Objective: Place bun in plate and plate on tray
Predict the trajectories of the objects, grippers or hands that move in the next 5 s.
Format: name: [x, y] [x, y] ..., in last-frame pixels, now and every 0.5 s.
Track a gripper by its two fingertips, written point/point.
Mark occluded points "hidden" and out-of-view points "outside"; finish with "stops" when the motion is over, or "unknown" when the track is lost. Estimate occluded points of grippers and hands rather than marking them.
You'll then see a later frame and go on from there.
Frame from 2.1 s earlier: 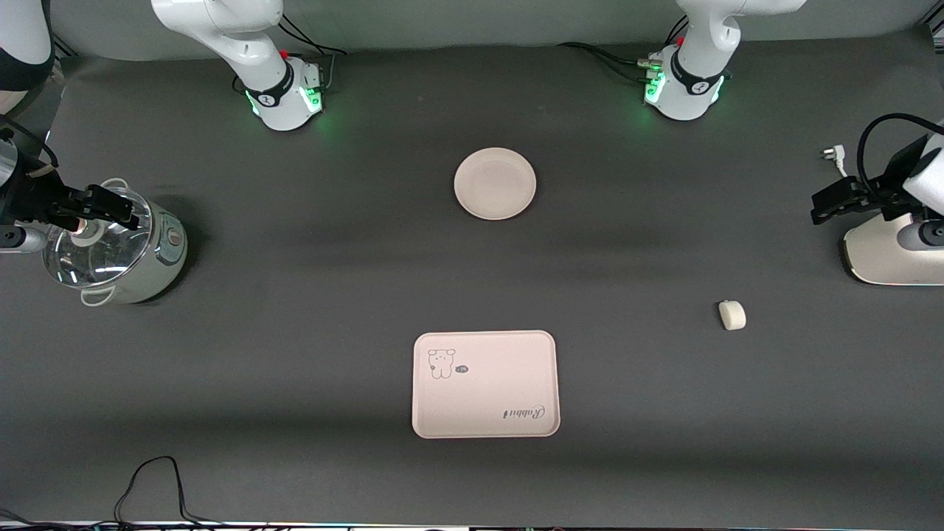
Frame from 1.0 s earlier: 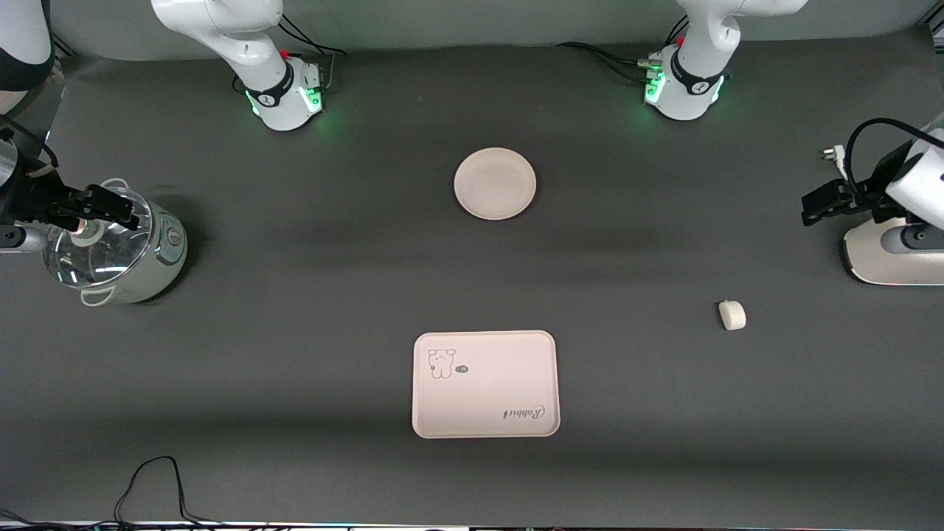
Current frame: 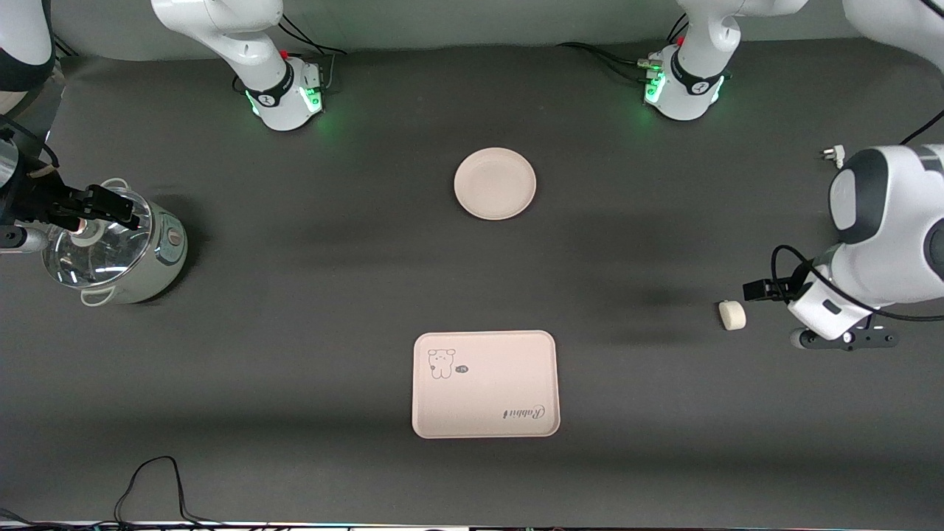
small white bun: [732, 314] [732, 314] [732, 314] [732, 314] [733, 314] [740, 314] [797, 287] [798, 265] [704, 245] hidden hidden
robot's left gripper: [752, 296]/[804, 294] [740, 309]/[788, 306] [731, 317]/[775, 313] [713, 321]/[751, 316] [715, 315]/[736, 312] [732, 314]/[742, 312] [788, 289]/[802, 288] [817, 255]/[834, 254] [679, 235]/[696, 232] [556, 213]/[571, 209] [504, 202]/[516, 200]

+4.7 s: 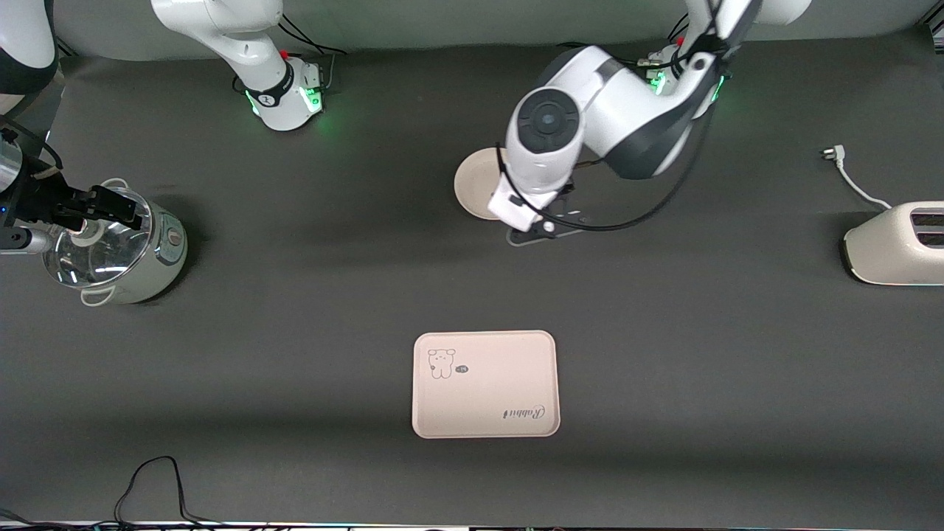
robot's left gripper: [526, 208]/[539, 205] [499, 196]/[511, 194] [488, 178]/[499, 176] [482, 180]/[500, 177] [475, 183]/[510, 174] [509, 210]/[550, 195] [638, 271]/[687, 255] [742, 283]/[796, 266] [785, 262]/[844, 247] [790, 243]/[851, 232] [799, 232]/[859, 223]
robot's right gripper: [83, 226]/[137, 225] [84, 226]/[137, 225] [84, 226]/[137, 225] [84, 226]/[137, 225] [84, 226]/[138, 225] [84, 226]/[138, 225] [90, 226]/[144, 224] [129, 221]/[184, 218] [183, 201]/[236, 202] [342, 143]/[393, 147] [405, 104]/[454, 101]

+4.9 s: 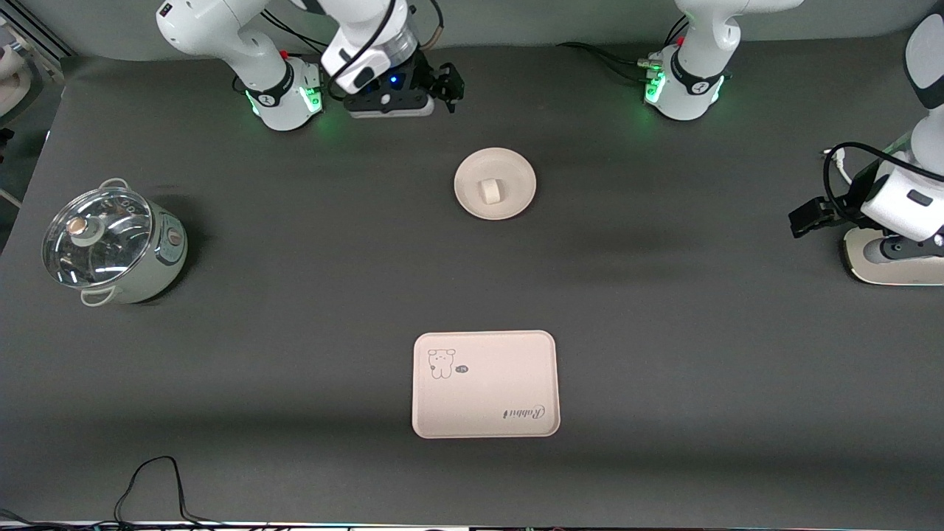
small white bun: [490, 190] [490, 190] [490, 190] [490, 190] [490, 190] [491, 191] [493, 192] [494, 194] [488, 244] [483, 328] [487, 378]
round white plate: [494, 183] [494, 183] [494, 183] [494, 183] [494, 183] [495, 183] [498, 185] [500, 186] [494, 236] [491, 320] [495, 370]
robot's left gripper: [797, 232]/[856, 223] [803, 232]/[863, 223] [814, 237]/[877, 228] [808, 244]/[870, 235] [808, 247]/[870, 240] [807, 250]/[869, 242] [807, 250]/[870, 242] [807, 250]/[870, 243] [810, 250]/[873, 242] [828, 253]/[892, 244] [827, 262]/[891, 254]
robot's right gripper: [402, 110]/[450, 109] [412, 118]/[457, 112] [424, 152]/[462, 146] [438, 177]/[473, 171] [438, 187]/[471, 182] [453, 188]/[462, 187] [459, 189]/[461, 188] [455, 189]/[457, 189] [445, 222]/[446, 222] [444, 317]/[446, 317] [451, 356]/[452, 357]

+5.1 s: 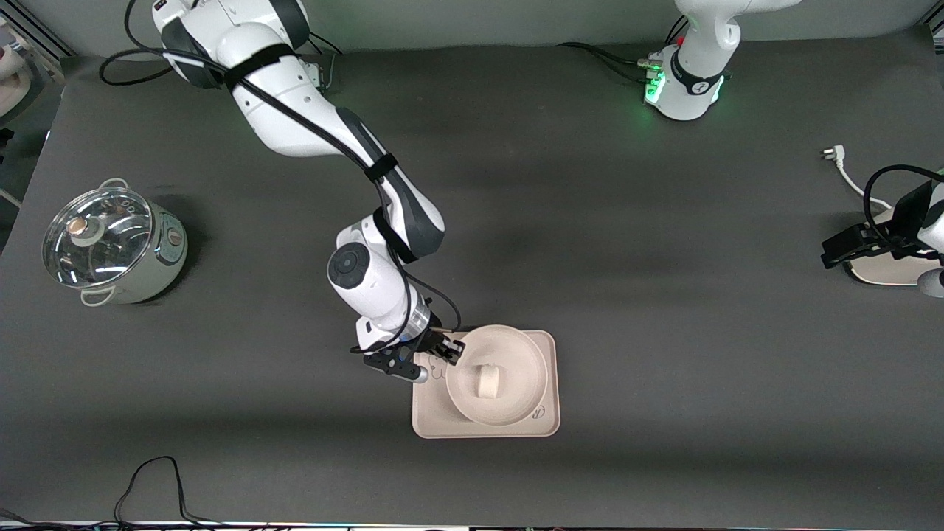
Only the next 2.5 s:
robot's right gripper: [451, 361]/[453, 362] [450, 367]/[452, 367] [439, 362]/[463, 369] [394, 327]/[435, 339] [261, 264]/[310, 266] [131, 233]/[185, 227]

